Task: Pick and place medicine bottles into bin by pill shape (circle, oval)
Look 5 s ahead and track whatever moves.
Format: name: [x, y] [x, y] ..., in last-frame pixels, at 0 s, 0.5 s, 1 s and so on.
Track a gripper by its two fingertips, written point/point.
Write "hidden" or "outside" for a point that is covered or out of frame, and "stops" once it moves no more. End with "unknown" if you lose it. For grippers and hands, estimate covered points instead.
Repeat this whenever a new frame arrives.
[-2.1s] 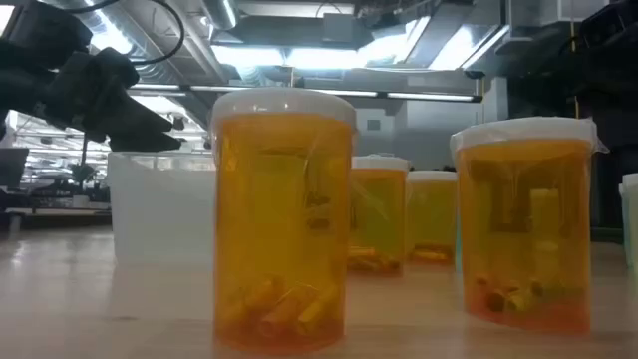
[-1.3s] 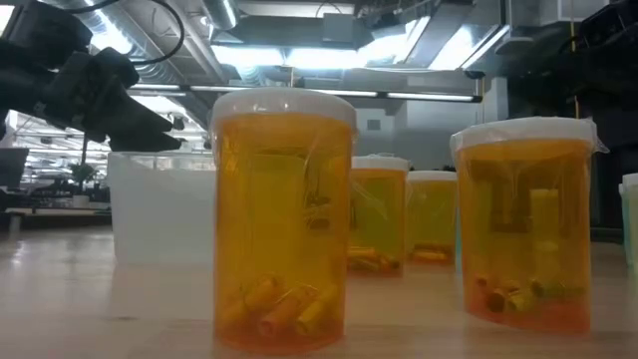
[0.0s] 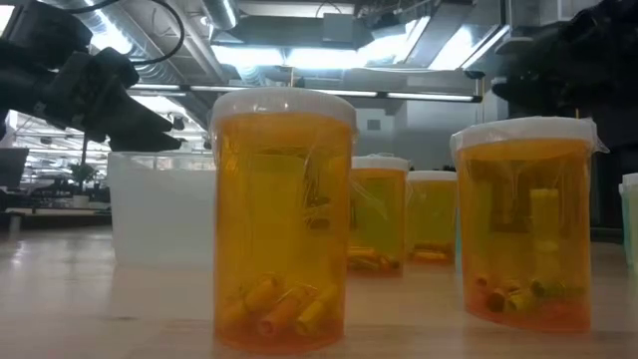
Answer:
robot's left gripper: [180, 146]/[172, 130] [180, 146]/[172, 131] [181, 145]/[174, 134] [179, 139]/[164, 126] [173, 136]/[153, 120] [183, 101]/[162, 85] [171, 130]/[147, 112] stops
robot's right gripper: [522, 53]/[494, 81] [477, 66]/[456, 92] [453, 74]/[435, 96] [463, 37]/[444, 67] [472, 49]/[449, 76] [485, 62]/[463, 82] [483, 55]/[461, 77] [477, 44]/[461, 75] [479, 49]/[459, 74] [472, 69]/[452, 90] [557, 52]/[535, 84]

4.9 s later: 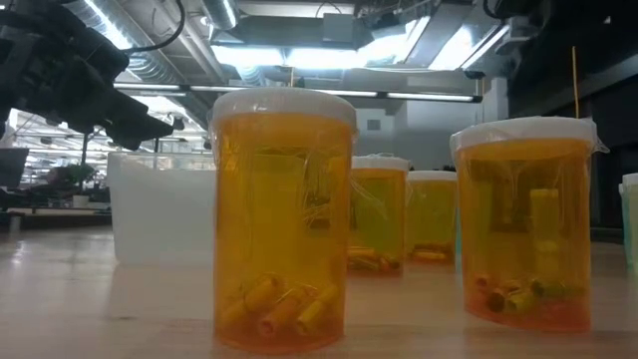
small pale bottle with white cap: [545, 229] [545, 229] [545, 229] [545, 229] [545, 229] [545, 229] [540, 223] [506, 193] [427, 168] hidden hidden
robot's right gripper: [538, 62]/[519, 90] [618, 81]/[568, 108] [606, 143]/[565, 151] [586, 169]/[554, 169] [581, 180]/[549, 177] [565, 204]/[536, 197] [555, 202]/[536, 198] [528, 152]/[522, 150] [407, 113]/[410, 113] [386, 187]/[388, 185] [382, 189]/[385, 186]

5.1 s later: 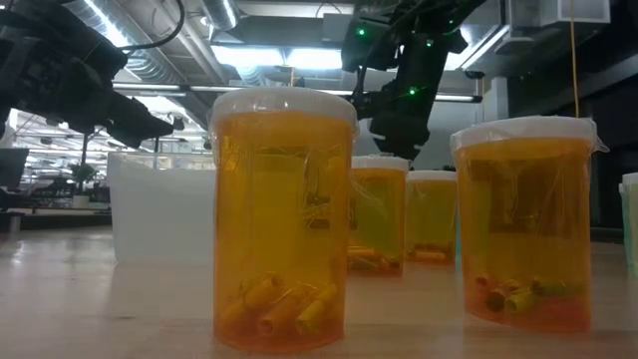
small teal pill bottle: [633, 226] [633, 226] [633, 226] [633, 226] [633, 226] [630, 226] [605, 212] [551, 180] [452, 138] hidden hidden
robot's right gripper: [382, 189]/[385, 186] [420, 118]/[420, 120] [541, 56]/[528, 65] outside outside outside/[628, 205] outside/[623, 205] [589, 186]/[575, 184] [446, 107]/[447, 107] [421, 171]/[422, 170] [412, 200]/[413, 198]

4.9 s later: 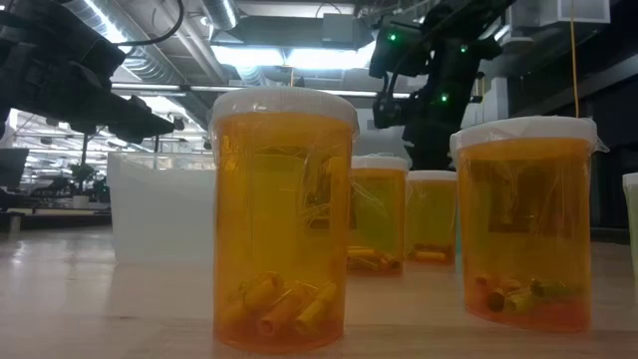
robot's right gripper: [412, 199]/[413, 197] [411, 182]/[413, 180] [490, 77]/[480, 84] outside outside outside outside outside outside outside outside/[624, 210]

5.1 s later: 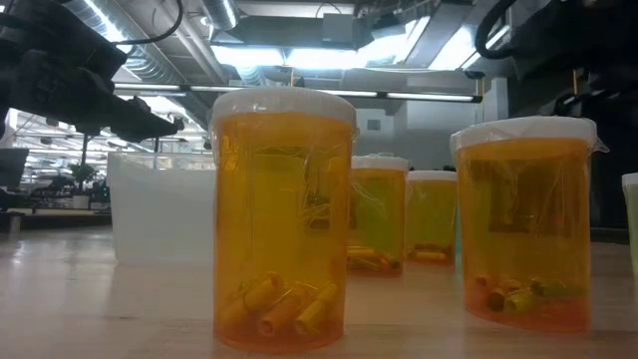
pale yellow pill bottle: [636, 227] [626, 214] [580, 152] hidden hidden hidden hidden hidden hidden hidden hidden
robot's right gripper: outside/[624, 213] outside/[631, 212] [592, 132]/[574, 134] [455, 82]/[455, 80] [407, 151]/[406, 153] [417, 184]/[417, 185] [425, 192]/[426, 192] [423, 191]/[425, 191] [434, 122]/[436, 128] [609, 54]/[568, 76] outside

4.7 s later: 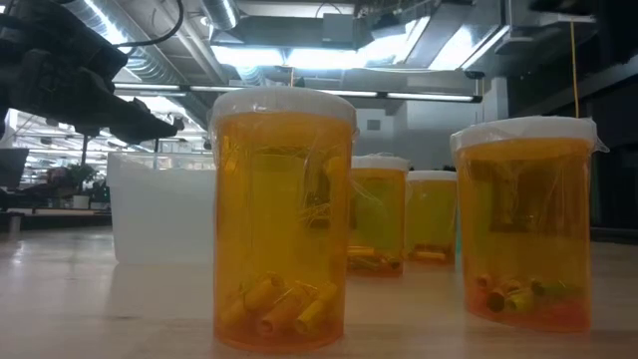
pale yellow pill bottle: hidden hidden hidden hidden hidden [635, 222] [487, 156] [399, 117] hidden hidden hidden
robot's right gripper: outside outside outside outside outside outside/[636, 188] [459, 68]/[447, 69] [391, 127]/[387, 130] [383, 179]/[381, 180] [379, 183]/[376, 184] [401, 151]/[397, 154]

